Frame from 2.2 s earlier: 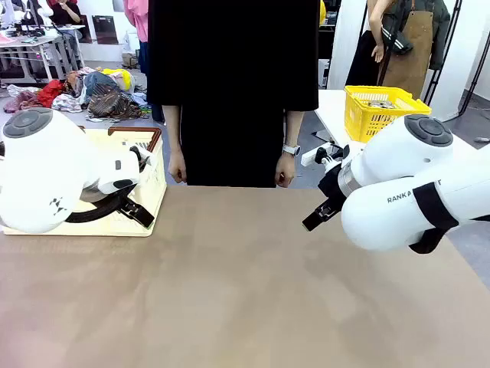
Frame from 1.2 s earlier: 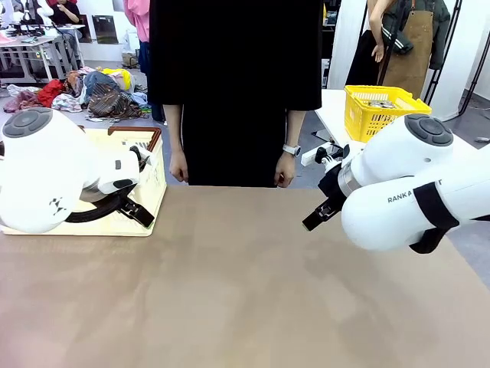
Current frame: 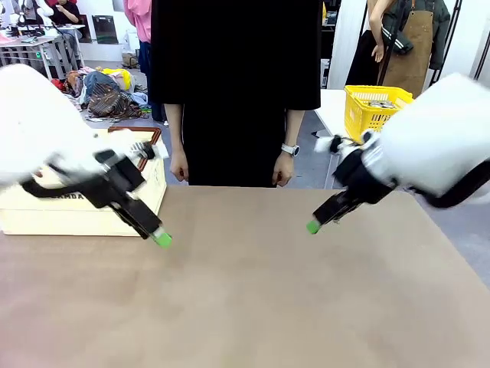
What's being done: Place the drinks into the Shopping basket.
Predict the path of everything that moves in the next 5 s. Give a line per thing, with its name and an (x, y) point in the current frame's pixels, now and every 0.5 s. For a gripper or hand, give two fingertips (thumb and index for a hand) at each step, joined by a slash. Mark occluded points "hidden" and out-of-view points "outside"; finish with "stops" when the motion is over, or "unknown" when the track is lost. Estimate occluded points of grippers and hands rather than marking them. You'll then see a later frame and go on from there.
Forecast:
green soda can: (372, 123) (372, 123) (372, 123) (372, 123) (372, 123) (372, 123) (372, 123) (372, 122) (371, 95) (341, 120) (292, 207)
hand on the left: (187, 179)/(181, 180) (187, 179)/(181, 180) (188, 179)/(182, 180) (190, 179)/(185, 180) (199, 182)/(194, 183) (243, 182)/(237, 184) (247, 182)/(242, 184) (250, 182)/(245, 185) (239, 182)/(234, 185) (215, 179)/(210, 181) (191, 171)/(186, 172)
hand on the right: (273, 182)/(279, 185) (274, 182)/(279, 185) (275, 182)/(280, 184) (276, 180)/(281, 181) (283, 170)/(287, 173) (323, 100)/(333, 100) (347, 102)/(359, 101) (366, 103)/(380, 100) (363, 82)/(380, 77) (333, 106)/(350, 105) (286, 184)/(297, 196)
robot's left gripper: (169, 246)/(153, 235) (30, 124)/(35, 151) outside outside stops
robot's right gripper: (331, 220)/(309, 230) (427, 192)/(418, 175) outside outside stops

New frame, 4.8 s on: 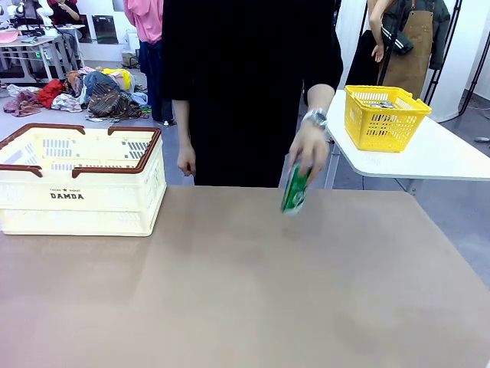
green soda can: (296, 188) (287, 237) stops
hand on the left: (193, 173)/(188, 175) (189, 167)/(184, 168) (194, 171)/(189, 172) (200, 175)/(194, 176) (205, 172)/(199, 173) (207, 173)/(201, 174) (203, 173)/(198, 174) (199, 173)/(194, 173) (199, 176)/(193, 176) (205, 179)/(199, 180) (219, 182)/(214, 184)
hand on the right: (291, 165)/(304, 173) (279, 213)/(286, 230) (286, 187)/(292, 197) (293, 161)/(298, 163) (292, 182)/(297, 185) (295, 177)/(299, 179) (289, 175)/(293, 178) (282, 174)/(288, 176) (280, 173)/(286, 175) (281, 170)/(286, 173) outside
robot's right gripper: outside outside outside outside outside (453, 185)/(441, 155) (351, 194)/(327, 196) (341, 200)/(316, 214) (335, 203)/(306, 214) (318, 217)/(280, 223) (316, 217)/(279, 223)

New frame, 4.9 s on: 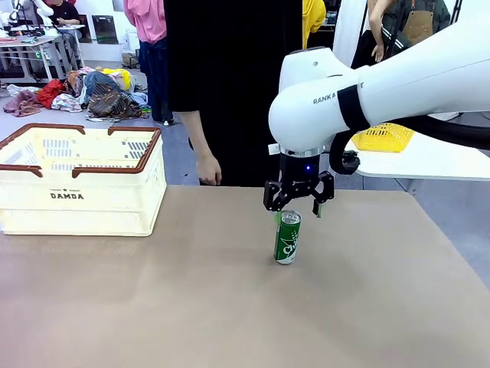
green soda can: (287, 237) (287, 237) (288, 236) (289, 235) (282, 230) (245, 206) (305, 219) (389, 242) (473, 265) (464, 253) (355, 206)
green soda can: hidden hidden hidden hidden (345, 75) (294, 96) (272, 136) (257, 182) (242, 227) (240, 236) (242, 237)
hand on the left: (219, 182)/(214, 184) (221, 182)/(216, 184) (248, 150)/(245, 156) (274, 119)/(275, 128) (292, 96)/(295, 109) (278, 107)/(279, 122) (270, 142)/(261, 155) (263, 183)/(242, 192) (256, 225)/(223, 229) (247, 183)/(222, 201) (209, 170)/(199, 174)
hand on the right: outside (377, 86)/(390, 83) (366, 76)/(382, 72) (356, 67)/(374, 62) (340, 63)/(357, 61) (300, 81)/(311, 98) (291, 105)/(299, 122) (289, 131)/(296, 141) (288, 157)/(292, 161) (289, 167)/(292, 170) (292, 175)/(296, 177)
robot's right gripper: (317, 216)/(280, 222) (309, 221)/(274, 227) (305, 220)/(272, 224) (301, 229)/(279, 232) (300, 219)/(279, 223) (259, 181)/(237, 190) (310, 193)/(292, 200) outside outside outside (378, 190)/(356, 190)

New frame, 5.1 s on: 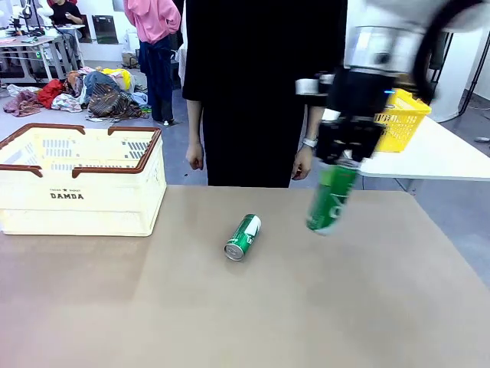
green soda can: (333, 196) (247, 193) (204, 217) (192, 235) stops
green soda can: (243, 237) (245, 238) (246, 238) (249, 239) (253, 240) (261, 243) (270, 246) stops
hand on the left: (201, 168)/(194, 169) (208, 173)/(202, 174) outside outside outside outside (193, 169)/(188, 170) stops
hand on the right: (292, 176)/(297, 179) (296, 178)/(301, 180) (296, 176)/(300, 179) (290, 176)/(295, 178) (286, 176)/(291, 178) (281, 182)/(287, 187) (271, 202)/(282, 220) (271, 204)/(282, 218) (278, 186)/(288, 195) (286, 168)/(291, 171) (284, 170)/(289, 173)
robot's right gripper: (350, 182)/(328, 185) (253, 174)/(237, 184) (209, 204)/(195, 217) (197, 220)/(185, 233) (201, 218)/(187, 235) (207, 198)/(187, 219) (264, 163)/(238, 171) (367, 180)/(341, 166) (436, 221)/(421, 192) outside/(485, 219) outside

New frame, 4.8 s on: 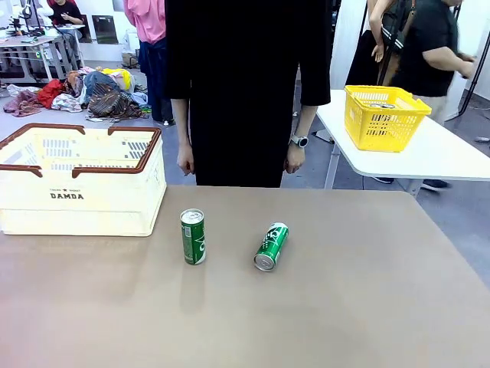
robot's left gripper: outside outside outside (85, 157)/(69, 190) (168, 228)/(139, 245) (168, 215)/(139, 233) (226, 221)/(179, 227) (213, 221)/(171, 218) (205, 226)/(167, 225) (209, 232)/(173, 232) (212, 231)/(178, 230)

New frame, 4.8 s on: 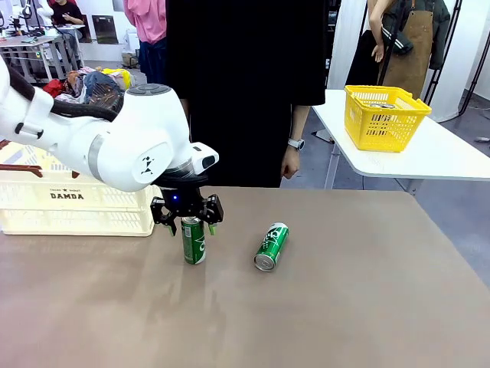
green soda can: (194, 236) (194, 228) (195, 220) (195, 190) (193, 173) (159, 135) (130, 130) (119, 161) (112, 183) (107, 190) (111, 195)
robot's left gripper: (213, 232)/(177, 231) (209, 234)/(183, 233) (209, 233)/(187, 232) (207, 170)/(181, 171) (209, 166)/(180, 168) (185, 132)/(159, 134) (139, 112)/(118, 113) (131, 151)/(110, 152) (125, 182)/(104, 182) (115, 187)/(94, 187) (128, 187)/(109, 189)

